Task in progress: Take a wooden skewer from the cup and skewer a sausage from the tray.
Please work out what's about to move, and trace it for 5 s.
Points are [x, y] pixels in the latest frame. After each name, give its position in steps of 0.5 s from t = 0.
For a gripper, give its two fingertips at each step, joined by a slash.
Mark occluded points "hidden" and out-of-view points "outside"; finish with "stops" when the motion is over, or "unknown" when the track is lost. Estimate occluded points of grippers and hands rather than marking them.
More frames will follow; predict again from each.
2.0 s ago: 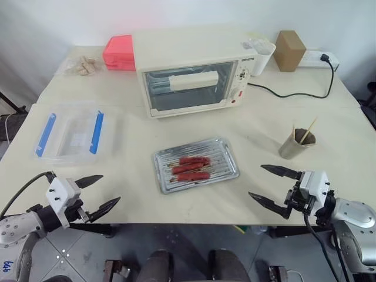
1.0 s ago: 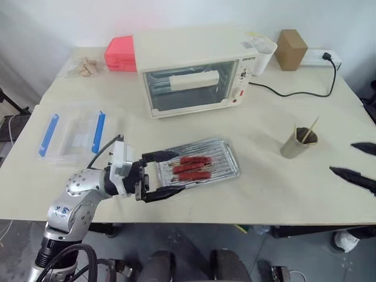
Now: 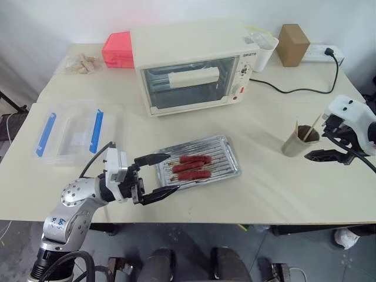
wooden skewer: [307, 134] [310, 133] [311, 128] [325, 109] [271, 126] [207, 160] [184, 170] [175, 173] [160, 172] [140, 170] [115, 170]
beige cylindrical cup: [298, 143] [298, 143] [297, 140] [294, 136] stops
left gripper: [171, 155]/[180, 186] [170, 155]/[180, 186] [170, 155]/[180, 186] [169, 155]/[179, 186] [141, 160]/[152, 188] [152, 157]/[159, 186] [164, 163]/[169, 185] [169, 169]/[171, 182] [149, 174]/[151, 181] [126, 177]/[128, 180] [106, 176]/[109, 179]
right gripper: [321, 135]/[304, 156] [320, 136]/[311, 146] [327, 125]/[323, 131] [342, 104]/[341, 107] [287, 122]/[287, 125] [225, 154]/[225, 159] [204, 164]/[204, 170] [203, 165]/[203, 173] [218, 160]/[220, 180] [236, 156]/[237, 184] [216, 152]/[216, 182]

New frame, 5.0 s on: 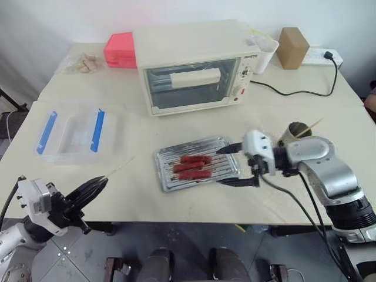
wooden skewer: [115, 170] [120, 173] [123, 173] [124, 173] [139, 180] [165, 186] [177, 179] [182, 177] [188, 174] stops
red sausage: [193, 176] [193, 176] [192, 176] [190, 175] [199, 173] [213, 170] [216, 171] [216, 172] [214, 170] [211, 168] [206, 167]
left gripper: [106, 176]/[109, 179] [112, 177]/[115, 180] [114, 177]/[117, 180] [115, 177]/[118, 180] [127, 183]/[129, 186] [146, 188]/[147, 192] [158, 180]/[160, 184] [163, 178]/[165, 182] [170, 175]/[171, 179] stops
right gripper: [216, 152]/[216, 182] [201, 161]/[197, 182] [200, 164]/[194, 182] [198, 168]/[195, 181] [206, 168]/[206, 176] [220, 166]/[221, 173] [223, 167]/[224, 174] [223, 167]/[224, 174] [221, 166]/[222, 172] [222, 162]/[224, 175] [223, 159]/[227, 180]

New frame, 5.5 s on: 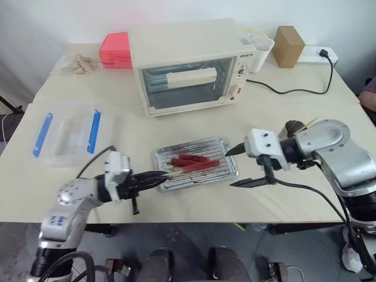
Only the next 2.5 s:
wooden skewer: [186, 170] [133, 153] [79, 129] [63, 124] [74, 137] [78, 143]
red sausage: [201, 166] [144, 145] [86, 120] [69, 115] [80, 128] [84, 134]
left gripper: [167, 173]/[169, 177] [119, 157]/[121, 160] [71, 135]/[74, 137] [63, 130]/[69, 137] [85, 139]/[99, 162] [113, 156]/[123, 186]
right gripper: [224, 156]/[230, 185] [227, 146]/[229, 178] [223, 134]/[222, 170] [227, 133]/[225, 170] [239, 142]/[237, 177] [246, 154]/[246, 189]

